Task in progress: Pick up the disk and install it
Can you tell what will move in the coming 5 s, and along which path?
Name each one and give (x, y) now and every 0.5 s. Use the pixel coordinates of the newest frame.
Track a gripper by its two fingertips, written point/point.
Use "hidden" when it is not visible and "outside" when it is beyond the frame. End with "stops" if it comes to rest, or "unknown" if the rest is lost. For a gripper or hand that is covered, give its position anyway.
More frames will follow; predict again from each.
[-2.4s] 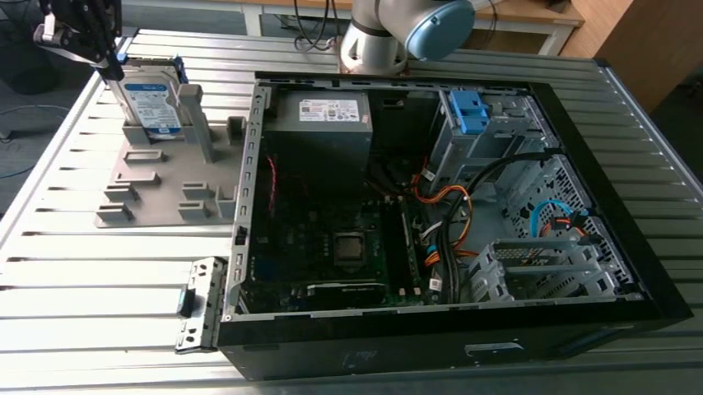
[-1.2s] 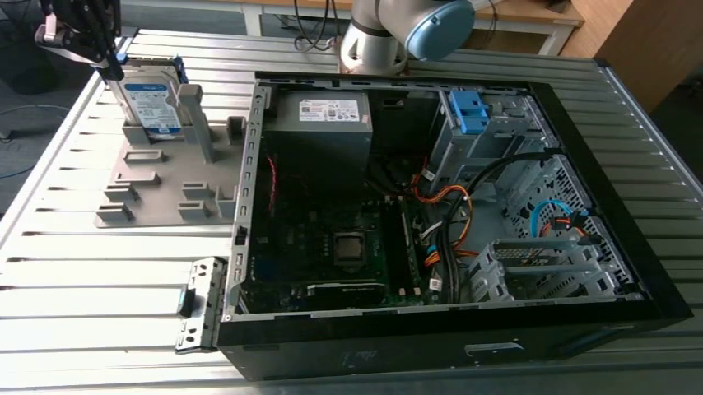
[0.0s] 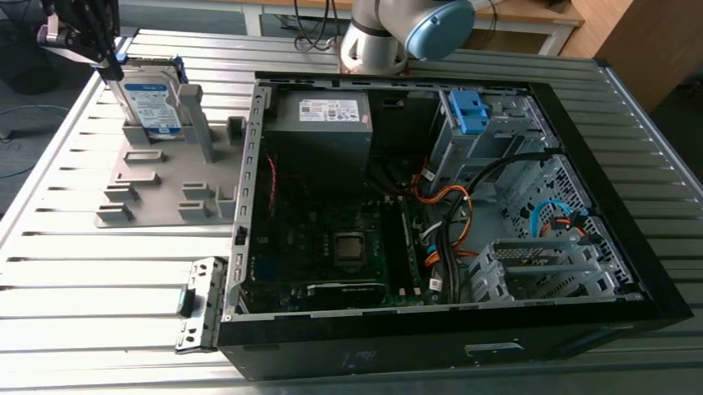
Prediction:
gripper: (114, 77)/(114, 78) (114, 77)/(114, 78) (115, 76)/(113, 79) (118, 70)/(109, 84) (120, 66)/(106, 87) stops

